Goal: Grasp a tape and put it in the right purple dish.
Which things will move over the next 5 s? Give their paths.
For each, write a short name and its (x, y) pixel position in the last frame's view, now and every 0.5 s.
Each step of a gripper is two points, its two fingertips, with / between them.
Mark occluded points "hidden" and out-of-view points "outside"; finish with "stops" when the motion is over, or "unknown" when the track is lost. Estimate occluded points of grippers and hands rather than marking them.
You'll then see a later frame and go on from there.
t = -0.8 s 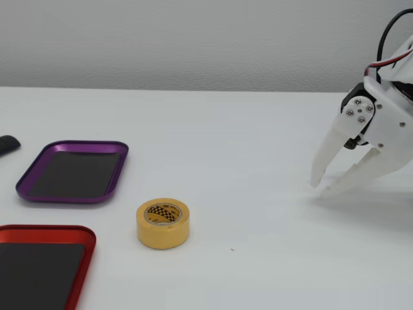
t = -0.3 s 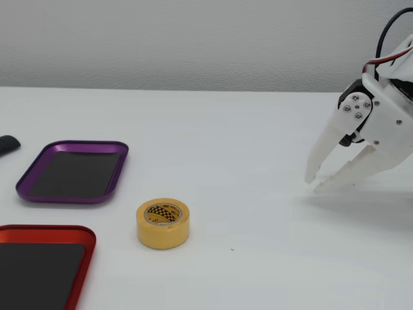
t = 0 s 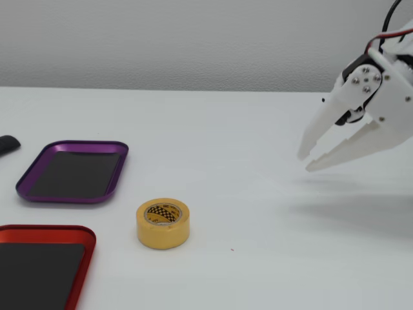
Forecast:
yellow tape roll: (163, 223) (163, 223) (163, 223) (163, 223) (164, 225) (166, 227) (185, 225) (181, 156) (162, 113) (120, 108) (95, 104)
white robot gripper: (301, 159)/(308, 170) (255, 187)/(279, 191) (186, 173)/(226, 180) (157, 192)/(216, 199) (161, 212)/(221, 218) (170, 229)/(225, 235) (196, 229)/(212, 234) (191, 162)/(203, 173) (172, 120)/(181, 134) (129, 116)/(138, 129) (103, 112)/(112, 125)

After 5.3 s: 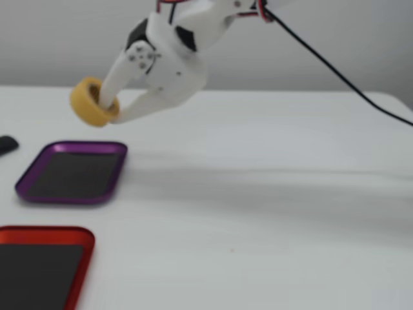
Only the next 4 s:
yellow tape roll: (94, 102) (96, 119) (87, 163) stops
white robot gripper: (103, 109)/(112, 122) (111, 121)/(121, 129) (101, 118)/(125, 132) outside outside (283, 177)/(323, 205) (293, 184)/(324, 206) (310, 195)/(325, 208) (320, 202)/(326, 209)

